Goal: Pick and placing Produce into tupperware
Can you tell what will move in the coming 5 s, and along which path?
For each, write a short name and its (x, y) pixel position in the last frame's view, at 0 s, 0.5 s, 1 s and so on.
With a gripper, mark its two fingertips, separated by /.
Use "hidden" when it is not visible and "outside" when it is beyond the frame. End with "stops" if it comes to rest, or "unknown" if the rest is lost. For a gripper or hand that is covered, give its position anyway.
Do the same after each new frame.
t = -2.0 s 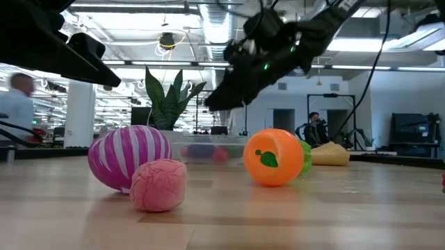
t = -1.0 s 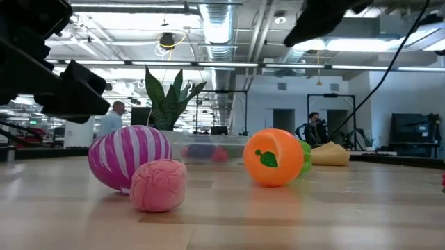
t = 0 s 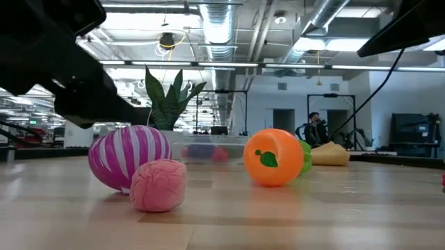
purple striped toy onion: (130, 159) (130, 159) (130, 159) (131, 159) (132, 159) (132, 159) (133, 159) (131, 159) (131, 158) (130, 157) (135, 139)
robot's left gripper: (140, 119)/(105, 80) (146, 125)/(118, 95) (155, 151)/(131, 134) (155, 158)/(130, 146) (164, 185)/(141, 186) (164, 186)/(140, 189) (162, 186)/(143, 189) (161, 181)/(140, 182) (163, 177)/(144, 178) (162, 177)/(145, 177) (169, 166)/(152, 163)
robot's right gripper: (379, 42)/(360, 52) (394, 45)/(372, 53) (393, 43)/(372, 52) stops

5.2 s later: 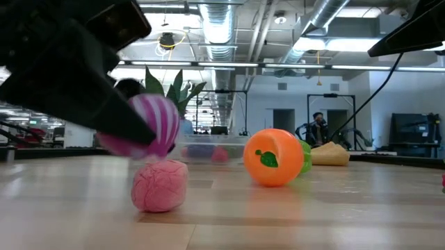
purple striped toy onion: (138, 126) (188, 75) (211, 92) (217, 106) (222, 120) (224, 128) (228, 147) stops
robot's left gripper: (174, 150)/(157, 144) (205, 88)/(204, 86) (220, 99)/(224, 101) (218, 112)/(223, 111) (231, 128)/(237, 127) (230, 129)/(236, 128) (230, 129)/(236, 128) (231, 123)/(238, 122) (220, 104)/(221, 100) (166, 91)/(158, 85) (143, 73)/(131, 64)
robot's right gripper: (390, 42)/(371, 51) (391, 42)/(371, 51) (391, 42)/(371, 51) (391, 45)/(371, 52) (390, 45)/(371, 53) (391, 46)/(371, 53) (390, 46)/(371, 53) (391, 47)/(371, 54) (383, 50)/(369, 57) (409, 29)/(383, 56) outside/(412, 97)

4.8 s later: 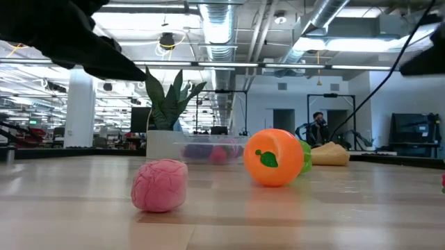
robot's left gripper: (147, 78)/(135, 69) (140, 70)/(127, 58) (137, 66)/(124, 53) (137, 67)/(124, 52) (132, 64)/(118, 48) stops
robot's right gripper: outside/(404, 69) outside/(418, 132) outside/(418, 151) outside/(410, 162) outside/(409, 183) outside/(403, 191) outside/(409, 193) outside/(418, 195) stops

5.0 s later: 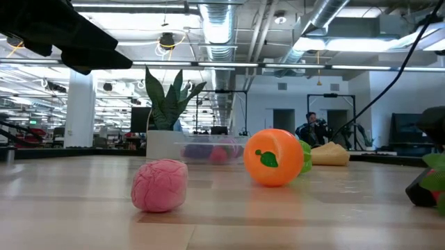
red toy strawberry with green leaves: (442, 184) (437, 141) (420, 88) (341, 44) (273, 67) (250, 79) (242, 84) (235, 89) (231, 92) (227, 101) (219, 115)
robot's left gripper: (132, 64)/(118, 47) (131, 64)/(117, 47) (131, 64)/(116, 47) (131, 64)/(114, 48) (131, 64)/(113, 49) (130, 65)/(113, 50) (130, 67)/(112, 54) stops
robot's right gripper: outside/(415, 194) outside/(416, 191) outside/(393, 93) (321, 47)/(313, 53) (256, 75)/(263, 73) (236, 95)/(244, 92) (228, 103)/(236, 102) (224, 101)/(230, 103) (218, 94)/(223, 97) (220, 99)/(225, 103) (204, 121)/(210, 123)

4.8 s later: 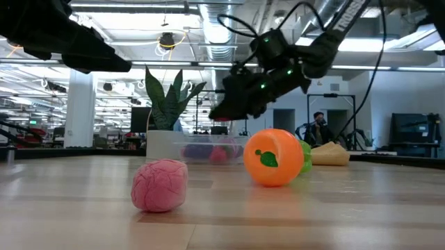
red toy strawberry with green leaves: (222, 112) (216, 121) (216, 149) stops
robot's left gripper: (130, 67)/(115, 56) (129, 70)/(112, 59) (129, 70)/(112, 58) (127, 73)/(111, 62) (126, 76)/(110, 66) (126, 77)/(109, 67) (125, 79)/(109, 70) (125, 80)/(109, 72) (124, 83)/(110, 77) (124, 84)/(110, 78) (123, 86)/(111, 81)
robot's right gripper: (210, 117)/(216, 120) (203, 123)/(209, 126) (203, 124)/(211, 126) (213, 107)/(218, 110) (246, 106)/(245, 110) (277, 113)/(271, 119) (287, 123)/(282, 129) (289, 120)/(282, 129) (289, 142)/(281, 147) (280, 150)/(274, 153) (283, 173)/(277, 171)

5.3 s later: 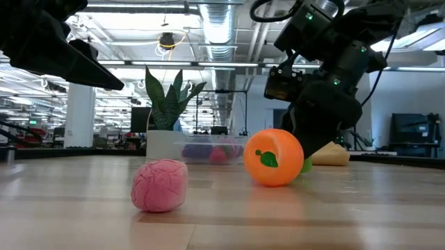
green toy starfruit: (291, 158) (291, 158) (291, 158) (291, 158) (291, 158) (290, 158) (288, 148) (283, 124) (279, 99) (271, 83) (259, 76)
robot's right gripper: (283, 170)/(277, 169) (283, 169)/(277, 168) (283, 168)/(277, 168) (283, 168)/(277, 167) (284, 169)/(278, 168) (283, 169)/(278, 168) (284, 169)/(278, 168) (287, 165)/(281, 165) (281, 111)/(278, 113) (268, 91)/(268, 91) (252, 84)/(256, 83)

